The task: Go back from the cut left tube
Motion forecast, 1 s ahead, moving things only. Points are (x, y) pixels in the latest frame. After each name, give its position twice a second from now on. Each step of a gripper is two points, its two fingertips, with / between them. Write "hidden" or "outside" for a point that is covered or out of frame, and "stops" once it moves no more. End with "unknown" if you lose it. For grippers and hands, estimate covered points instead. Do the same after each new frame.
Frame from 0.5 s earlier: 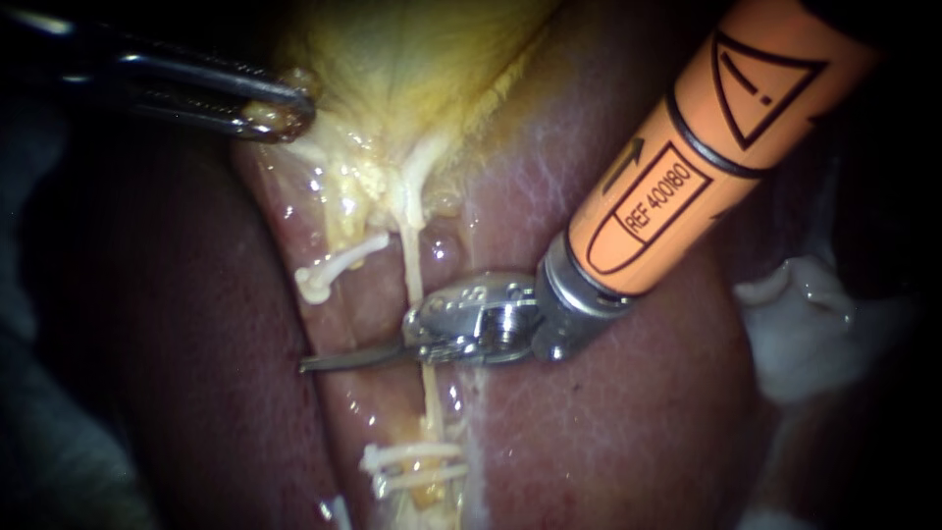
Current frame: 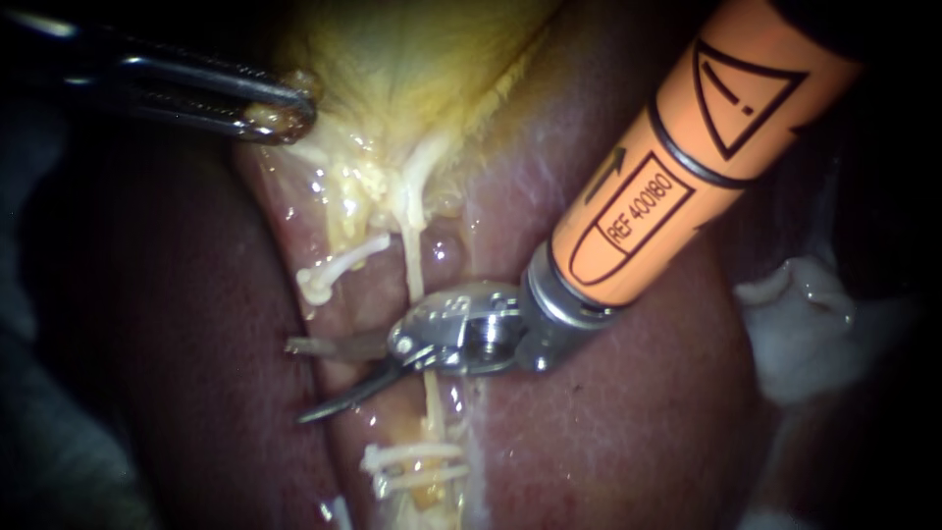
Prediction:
right gripper: (287, 344)/(299, 421) (383, 362)/(391, 446) (567, 274)/(568, 367)

